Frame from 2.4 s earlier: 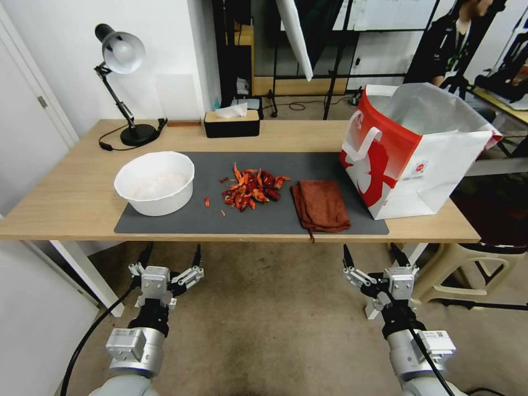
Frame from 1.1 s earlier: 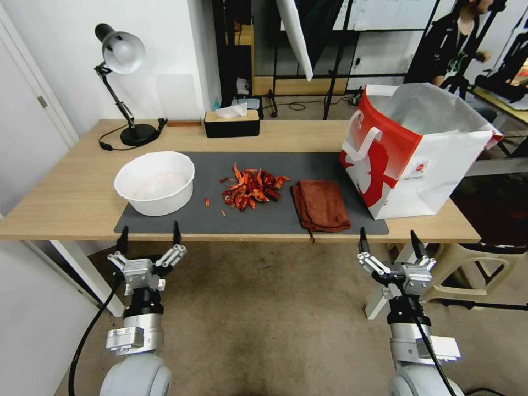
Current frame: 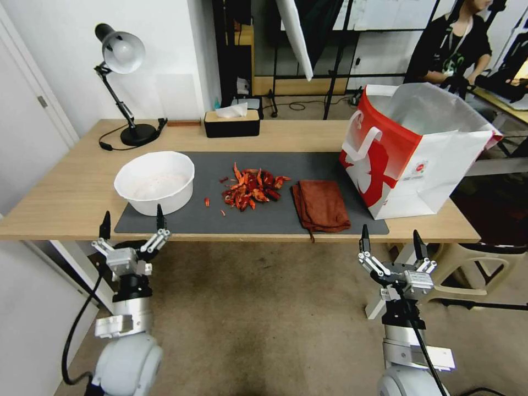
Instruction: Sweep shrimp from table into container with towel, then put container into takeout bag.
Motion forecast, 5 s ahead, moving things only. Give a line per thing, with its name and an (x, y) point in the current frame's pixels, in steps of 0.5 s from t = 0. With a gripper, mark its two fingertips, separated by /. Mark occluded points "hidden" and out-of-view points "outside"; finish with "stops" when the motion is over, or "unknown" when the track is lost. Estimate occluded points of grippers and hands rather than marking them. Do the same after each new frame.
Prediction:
robot's left gripper: (111, 215)/(159, 209) (105, 193)/(152, 189) (106, 159)/(148, 168) (106, 152)/(141, 176) (125, 154)/(153, 184) (140, 162)/(158, 198) (152, 173)/(160, 211) (150, 179)/(141, 214) (144, 181)/(129, 213) (158, 184)/(137, 212) (153, 188)/(131, 213)

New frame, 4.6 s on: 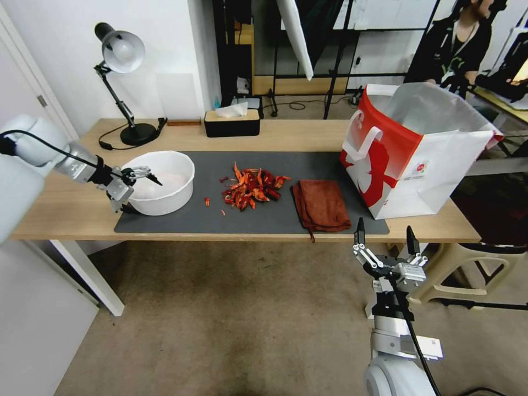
white round container: (155, 183) (155, 183) (155, 183) (173, 178) (191, 173) (212, 176) (247, 209) (256, 235) (238, 277) (239, 292) (244, 291)
robot's left gripper: (159, 184)/(138, 211) (150, 190)/(129, 214) (144, 201)/(135, 211) (138, 207)/(137, 207) (148, 197)/(148, 197) (182, 197)/(181, 197) (215, 226)/(215, 226) (214, 249)/(214, 249) (199, 290)/(199, 290) (204, 304)/(203, 304) (213, 304)/(213, 304)

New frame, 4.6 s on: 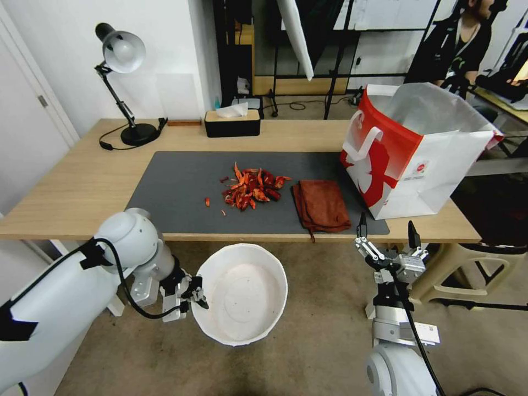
white round container: (240, 294) (245, 290) (250, 287) (259, 284) (268, 280) (274, 277) (265, 278) (259, 279) stops
robot's left gripper: (206, 306)/(206, 306) (214, 305)/(213, 305) (219, 301)/(219, 301) (228, 299)/(228, 299) (234, 293)/(234, 293) (242, 289)/(242, 289) (233, 289)/(233, 289) (227, 292)/(227, 293) stops
robot's right gripper: (411, 222)/(365, 214) (413, 219)/(367, 211) (412, 216)/(367, 208) (407, 209)/(363, 201) (401, 193)/(359, 186) (392, 187)/(353, 180) (364, 177)/(329, 173) (347, 180)/(313, 176) (339, 195)/(307, 192) (337, 197)/(305, 194) (336, 204)/(304, 201)

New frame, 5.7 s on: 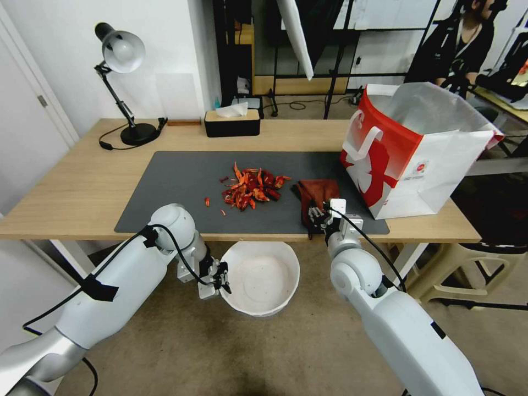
white round container: (259, 277) (259, 277) (258, 277) (254, 276) (250, 276) (247, 276) (243, 276) (242, 275) (241, 273) (240, 270) (247, 270)
reddish-brown towel: (318, 204) (317, 193) (316, 176) (310, 154) (296, 137) (285, 142) (278, 158) (275, 166) (272, 170) (268, 175) (267, 179)
robot's left gripper: (228, 291)/(228, 291) (230, 291)/(229, 291) (229, 292)/(228, 292) (224, 292)/(223, 292) (222, 291)/(222, 291) (218, 293)/(218, 293) (215, 294)/(214, 295) (213, 294)/(213, 294) (213, 291)/(212, 291) (213, 288)/(213, 288) (217, 288)/(217, 288)
robot's right gripper: (331, 203)/(312, 202) (324, 202)/(321, 202) (324, 183)/(321, 183) (320, 149)/(317, 149) (305, 132)/(302, 132) (289, 139)/(287, 139) (286, 157)/(284, 157) (281, 166)/(278, 166) (280, 169)/(278, 169) (275, 176)/(272, 177) (275, 179)/(272, 180)

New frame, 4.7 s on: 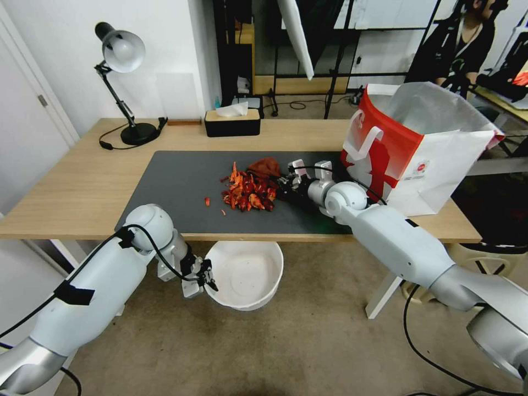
reddish-brown towel: (268, 176) (267, 181) (266, 186) (264, 192) (260, 200) (258, 208) (256, 216) (256, 217) (257, 217) (255, 199) (253, 152)
pile of red shrimp: (248, 192) (246, 196) (243, 200) (241, 205) (236, 210) (233, 216) (230, 225) (229, 232) (228, 239) (226, 243) (223, 243)
robot's right gripper: (275, 177)/(273, 177) (274, 180)/(272, 181) (272, 189)/(270, 190) (271, 196)/(268, 197) (268, 204)/(266, 205) (264, 212)/(262, 214) (264, 218)/(261, 219) (265, 226)/(263, 227) (268, 226)/(265, 228) (264, 190)/(261, 191) (258, 145)/(256, 145)

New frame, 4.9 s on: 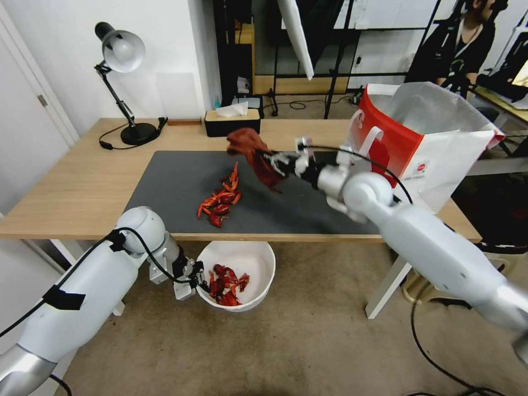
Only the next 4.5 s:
white round container: (235, 272) (233, 271) (232, 270) (231, 269) (227, 267) (221, 266) (216, 265) (211, 264) (208, 260) (206, 262)
reddish-brown towel: (256, 155) (243, 142) (234, 147) (230, 155) (234, 165) (232, 171) (229, 176) (222, 183) (215, 190) (211, 197)
pile of red shrimp: (223, 243) (222, 243) (221, 242) (221, 242) (220, 243) (217, 243) (214, 243) (211, 243) (206, 244) (204, 248)
robot's left gripper: (207, 290)/(207, 291) (206, 290)/(206, 290) (205, 289)/(205, 289) (204, 290)/(204, 290) (201, 287)/(201, 287) (190, 286)/(189, 286) (187, 287)/(187, 287) (187, 285)/(187, 285) (183, 281)/(183, 281) (181, 282)/(181, 282)
robot's right gripper: (262, 151)/(260, 151) (252, 139)/(250, 139) (245, 137)/(242, 138) (236, 152)/(234, 153) (241, 164)/(239, 165) (242, 170)/(240, 171) (240, 176)/(238, 177) (231, 184)/(229, 186) (225, 191)/(223, 192) (220, 195)/(218, 197)

